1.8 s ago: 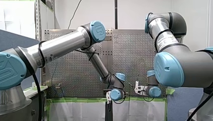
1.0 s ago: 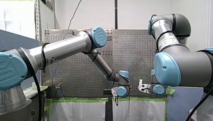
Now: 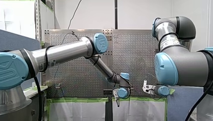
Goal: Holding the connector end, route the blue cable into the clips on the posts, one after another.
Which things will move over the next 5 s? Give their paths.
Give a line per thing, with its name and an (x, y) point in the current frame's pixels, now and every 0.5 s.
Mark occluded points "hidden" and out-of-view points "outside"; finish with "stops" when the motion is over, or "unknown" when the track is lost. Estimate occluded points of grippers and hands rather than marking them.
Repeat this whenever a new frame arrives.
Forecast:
robot's right gripper: (149, 90) (150, 89) (151, 88) (152, 88) (152, 89) (153, 89) (153, 88) (152, 86) (151, 88) (152, 88) (153, 91)

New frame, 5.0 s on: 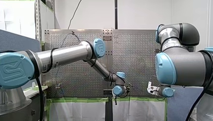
robot's left gripper: (128, 89) (127, 87) (125, 84) (124, 84) (125, 85) (125, 86) (127, 84) (127, 91) (131, 88) stops
robot's right gripper: (153, 91) (153, 90) (151, 86) stops

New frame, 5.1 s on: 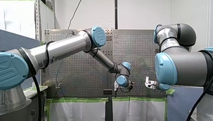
robot's left gripper: (131, 86) (131, 78) (126, 72) (120, 69) (117, 66) (114, 60) (110, 57) (106, 53) (102, 50) (98, 51) (95, 61)
robot's right gripper: (150, 85) (150, 85) (150, 85) (150, 85) (150, 85) (150, 85) (150, 86) (151, 87) (152, 88) (153, 81) (151, 72)

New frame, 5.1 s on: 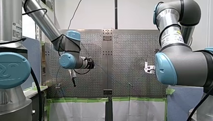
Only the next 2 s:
robot's right gripper: (151, 70) (150, 65) stops

